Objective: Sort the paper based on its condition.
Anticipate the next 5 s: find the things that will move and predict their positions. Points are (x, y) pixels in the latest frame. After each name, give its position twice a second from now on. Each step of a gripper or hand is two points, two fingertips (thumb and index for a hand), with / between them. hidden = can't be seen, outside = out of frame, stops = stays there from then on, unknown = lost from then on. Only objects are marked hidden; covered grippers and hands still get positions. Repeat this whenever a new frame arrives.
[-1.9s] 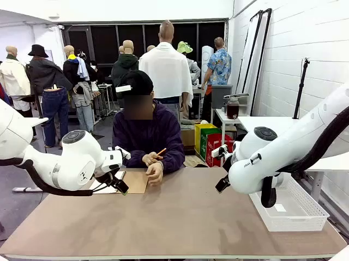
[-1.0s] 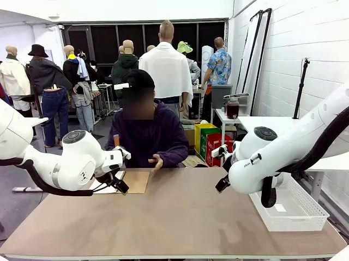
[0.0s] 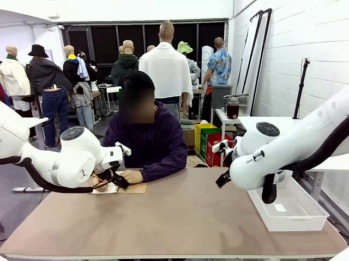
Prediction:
robot's left gripper: (126, 190)/(112, 181) (121, 174)/(106, 166) (117, 162)/(102, 154) (117, 159)/(101, 151) stops
robot's right gripper: (233, 177)/(219, 187) (233, 162)/(218, 172) (232, 147)/(217, 158) (232, 144)/(218, 155) stops

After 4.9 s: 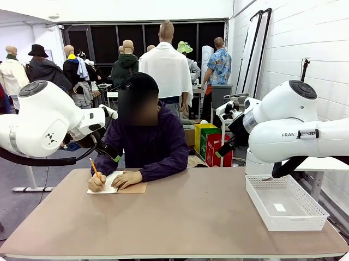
orange pencil: (97, 173) (95, 173) (95, 173) (90, 175) (87, 175) (88, 175) (86, 175) (85, 175) (87, 174) (105, 173) (138, 176)
hand on the left: (104, 181)/(102, 185) (103, 181)/(101, 186) (102, 181)/(100, 186) (97, 181)/(96, 186) (95, 181)/(94, 186) (95, 181)/(94, 186) (93, 181)/(91, 186) (92, 181)/(89, 187) (91, 182)/(87, 185) (104, 176)/(101, 179) (114, 177)/(107, 183)
hand on the right: (117, 176)/(111, 186) (117, 176)/(111, 186) (117, 176)/(111, 186) (117, 176)/(111, 186) (117, 176)/(111, 186) (117, 176)/(111, 186) (117, 176)/(112, 186) (117, 176)/(112, 186) (117, 176)/(112, 186) (122, 171)/(119, 178) (141, 172)/(141, 174)

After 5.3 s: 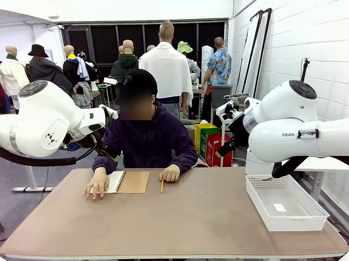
white notebook sheet: (106, 182) (106, 182) (106, 182) (107, 180) (109, 179) (113, 175) (118, 169) (122, 164) (124, 159) (127, 152) (133, 149)
hand on the left: (106, 188)/(94, 198) (111, 189)/(107, 195) (112, 185)/(108, 189) (114, 184)/(111, 188) (117, 183)/(113, 188) (124, 178)/(120, 183) (134, 169)/(130, 173) (140, 162)/(136, 167) (142, 155)/(139, 161) (137, 143)/(134, 147) (125, 144)/(122, 148)
hand on the right: (160, 179)/(164, 180) (151, 173)/(158, 176) (125, 180)/(124, 187) (126, 180)/(124, 188) (126, 181)/(123, 188) (126, 181)/(123, 188) (126, 181)/(122, 189) (126, 181)/(121, 189) (126, 181)/(121, 189) (129, 165)/(122, 174) (139, 152)/(131, 160)

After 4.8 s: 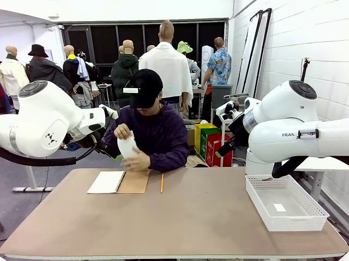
white notebook sheet: (128, 147) (140, 152) (141, 154) (140, 154) (149, 154) (161, 154) (173, 153) (179, 157) (185, 159) (189, 160) (189, 160)
hand on the left: (130, 134)/(128, 138) (117, 159)/(114, 164) (115, 164)/(111, 169) (131, 159)/(133, 162) (137, 158)/(140, 161) (140, 158)/(142, 163) (143, 159)/(143, 164) (143, 158)/(143, 164) (144, 159)/(143, 164) (145, 160)/(144, 165) (146, 161)/(145, 166)
hand on the right: (133, 149)/(123, 159) (148, 156)/(142, 162) (150, 158)/(145, 163) (150, 158)/(144, 163) (158, 157)/(152, 162) (168, 155)/(163, 160) (178, 154)/(173, 159) (182, 157)/(177, 161) (185, 159)/(180, 164) stops
robot's right gripper: (232, 144)/(218, 154) (232, 144)/(218, 154) (232, 144)/(218, 154) (232, 144)/(218, 154) (232, 144)/(218, 154) (232, 144)/(218, 154) (232, 144)/(218, 154) (232, 144)/(218, 154) (235, 150)/(219, 157) (233, 159)/(215, 155) (233, 159)/(215, 155)

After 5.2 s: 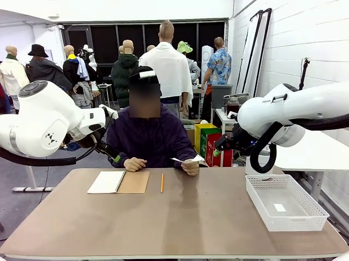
white notebook sheet: (189, 160) (191, 160) (191, 160) (191, 160) (191, 161) (192, 161) (192, 161) (193, 160) (219, 165) (246, 170) (249, 172)
hand on the left: (147, 162)/(145, 166) (147, 162)/(146, 166) (147, 162)/(146, 166) (147, 163)/(146, 166) (147, 163)/(146, 166) (147, 163)/(146, 166) (147, 163)/(146, 166) (147, 163)/(146, 166) (153, 165)/(150, 171) (160, 168)/(155, 175) (165, 173)/(161, 176)
hand on the right: (185, 160)/(182, 164) (186, 160)/(182, 165) (186, 160)/(182, 165) (186, 160)/(182, 165) (186, 160)/(182, 165) (185, 160)/(182, 166) (184, 159)/(181, 169) (183, 159)/(180, 171) outside outside outside
robot's right gripper: (233, 160)/(215, 155) (226, 165)/(210, 152) (218, 172)/(207, 155) (210, 173)/(200, 155) (203, 170)/(196, 155) (199, 163)/(196, 158) (196, 161)/(196, 160) (197, 154)/(197, 154) (228, 161)/(228, 161) (255, 165)/(254, 165) (254, 166)/(254, 166)

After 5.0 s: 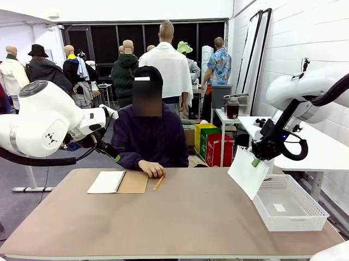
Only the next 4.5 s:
white notebook sheet: (249, 172) (259, 173) (261, 178) (262, 184) (263, 190) (267, 193) (270, 196) (273, 200) (275, 203) (276, 204)
orange pencil: (159, 182) (145, 157) (133, 155) (122, 159) (110, 164) (109, 162) (107, 161) (105, 166) (103, 173) (103, 175)
hand on the left: (165, 173)/(161, 176) (141, 148)/(143, 152) (129, 149)/(131, 153) (121, 156)/(121, 160) (113, 164)/(111, 167) (112, 163)/(110, 166) (111, 162)/(109, 166) (111, 170)/(109, 174) (111, 179)/(110, 183) (111, 181)/(110, 186)
hand on the right: outside outside outside outside (216, 159)/(220, 165) outside outside outside (137, 149)/(137, 153) (121, 167)/(118, 175)
robot's right gripper: (254, 166)/(254, 166) (264, 168)/(264, 168) (269, 173)/(269, 173) (273, 182)/(273, 182) (275, 191)/(275, 191) (281, 190)/(280, 190) (280, 196)/(279, 196) (285, 200)/(278, 197) (294, 200)/(274, 195) (298, 195)/(274, 193)

